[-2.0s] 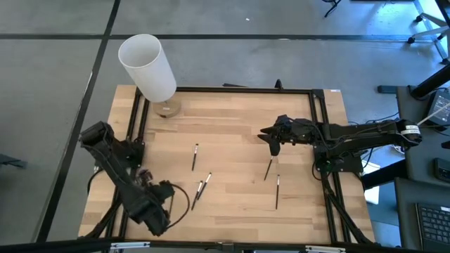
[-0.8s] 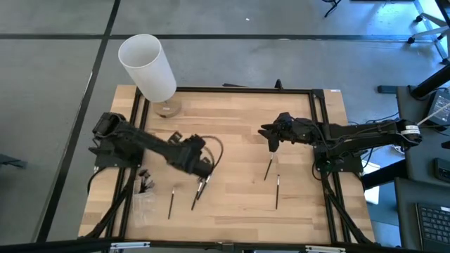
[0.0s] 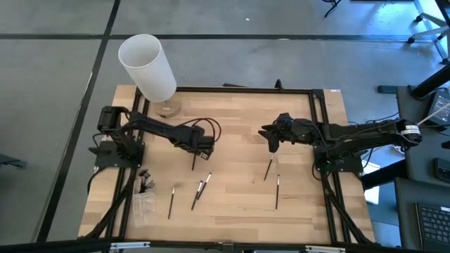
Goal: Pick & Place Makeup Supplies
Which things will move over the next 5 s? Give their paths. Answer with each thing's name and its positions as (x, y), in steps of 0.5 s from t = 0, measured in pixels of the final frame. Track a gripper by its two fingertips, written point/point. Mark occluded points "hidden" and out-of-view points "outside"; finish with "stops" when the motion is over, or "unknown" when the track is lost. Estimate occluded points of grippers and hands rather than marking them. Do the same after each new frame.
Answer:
thin black makeup brush: (195, 157) (193, 156) (180, 154) (165, 160) (155, 171) (150, 184) (149, 187) (149, 189) (149, 199) (145, 202) hidden
robot's left gripper: (195, 146)/(199, 148) (195, 152)/(197, 153) (189, 145)/(190, 146) (164, 155)/(164, 156) (161, 166)/(162, 167) (156, 179)/(156, 180) (155, 181)/(156, 183) (154, 185)/(155, 186) (155, 196)/(155, 197) (151, 197)/(152, 199) (153, 189)/(157, 196)

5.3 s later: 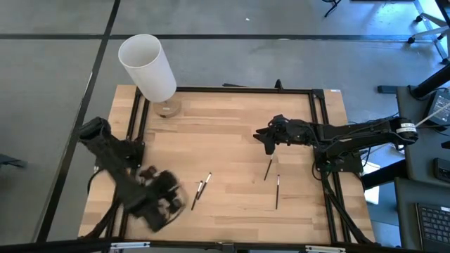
thin black makeup brush: (197, 195) (197, 195) (196, 199) (185, 192) (174, 185) (162, 187) (148, 194) (146, 198) hidden hidden hidden
thin black makeup brush: hidden (172, 202) (172, 202) hidden hidden hidden (159, 198) (160, 198) (160, 198) hidden hidden
robot's left gripper: (174, 181)/(178, 186) (193, 184)/(198, 189) (196, 187)/(201, 192) (191, 194)/(192, 195) (177, 178)/(178, 179) (166, 183)/(167, 184) (151, 189)/(152, 190) (150, 196)/(151, 196) (141, 191)/(145, 195) (156, 184)/(161, 188) (168, 184)/(174, 188)

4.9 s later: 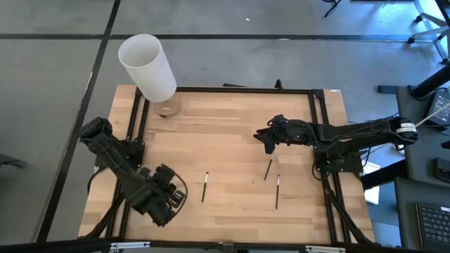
thin black makeup brush: (205, 187) (205, 187) (205, 187) hidden hidden hidden hidden hidden hidden hidden (158, 208)
robot's left gripper: (167, 181)/(172, 185) (179, 194)/(183, 198) (202, 177)/(205, 180) (206, 179)/(210, 182) (206, 180)/(208, 181) (213, 174)/(214, 175) (227, 159)/(227, 160) (232, 159)/(232, 160) (213, 157)/(214, 158) (187, 169)/(188, 170) (168, 198)/(169, 199)
robot's right gripper: (253, 136)/(256, 132) (253, 136)/(256, 132) (253, 137)/(256, 133) (253, 138)/(256, 134) (254, 141)/(256, 136) (263, 138)/(265, 133) (267, 124)/(272, 119) (265, 121)/(270, 117) (258, 128)/(262, 124) (257, 133)/(260, 128) (256, 135)/(260, 130)

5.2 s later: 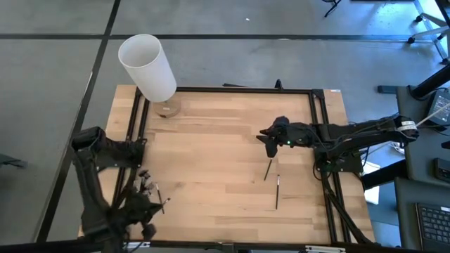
thin black makeup brush: (158, 208) (152, 213) (148, 212) hidden hidden (144, 216) stops
robot's left gripper: (162, 205)/(162, 207) (153, 208)/(154, 209) (151, 208)/(151, 210) (147, 208)/(149, 211) (149, 198)/(153, 203) (176, 176)/(181, 181) (226, 166)/(229, 171) (223, 164)/(226, 168) (213, 163)/(215, 167) (213, 161)/(216, 165) (210, 164)/(212, 168)
robot's right gripper: (256, 137)/(259, 132) (256, 137)/(259, 132) (256, 137)/(259, 132) (256, 137)/(259, 132) (256, 138)/(259, 134) (266, 142)/(270, 139) (274, 143)/(279, 140) (275, 146)/(282, 144) (273, 159)/(279, 157) (269, 158)/(275, 157) (272, 162)/(277, 161)

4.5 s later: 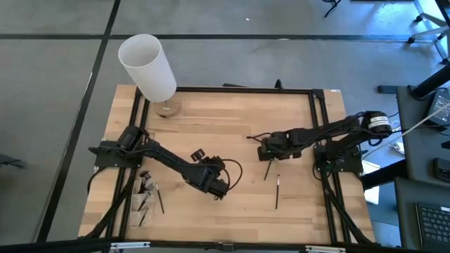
thin black makeup brush: (269, 167) (270, 167) (273, 167) (237, 161) (220, 179) (219, 209) (218, 239) (217, 234) (216, 229) (214, 224) (214, 226)
thin black makeup brush: (278, 192) (278, 192) (293, 196) (299, 208) (300, 212) stops
robot's left gripper: (213, 161)/(216, 165) (210, 164)/(212, 168) (210, 160)/(213, 164) (199, 161)/(202, 165) (196, 163)/(200, 167) (200, 200)/(200, 205) (207, 214)/(206, 220) (206, 220)/(205, 226) (205, 225)/(205, 230) (204, 223)/(203, 229) (201, 222)/(201, 228)
robot's right gripper: (269, 158)/(275, 157) (272, 162)/(277, 161) (269, 156)/(270, 156) (232, 144)/(232, 144) (232, 140)/(232, 139) (260, 129)/(260, 129) (262, 126)/(262, 126) (261, 125)/(261, 125) (261, 125)/(261, 125) (256, 127)/(256, 127) (233, 158)/(233, 158)

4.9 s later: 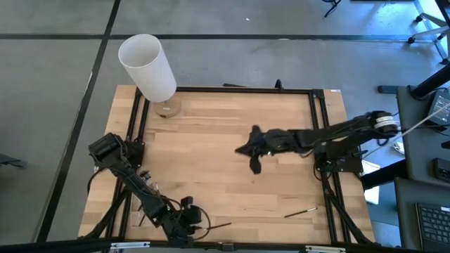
thin black makeup brush: (214, 226) (214, 226) (214, 226) (214, 226) (214, 226) (214, 226) (214, 226) (214, 226) hidden (218, 209) (220, 200)
robot's left gripper: (202, 222)/(202, 228) (186, 220)/(188, 225) (190, 213)/(192, 218) (194, 209)/(195, 215) (199, 201)/(201, 206) (204, 207)/(206, 213) (206, 204)/(207, 209) stops
robot's right gripper: (235, 152)/(235, 151) (224, 186)/(224, 185) (213, 218)/(210, 213) (204, 218)/(202, 214) (206, 211)/(205, 207) (206, 213)/(206, 208) (210, 221)/(209, 217) (211, 224)/(211, 220) (212, 233)/(210, 229) (211, 227)/(210, 223) (211, 197)/(212, 192)

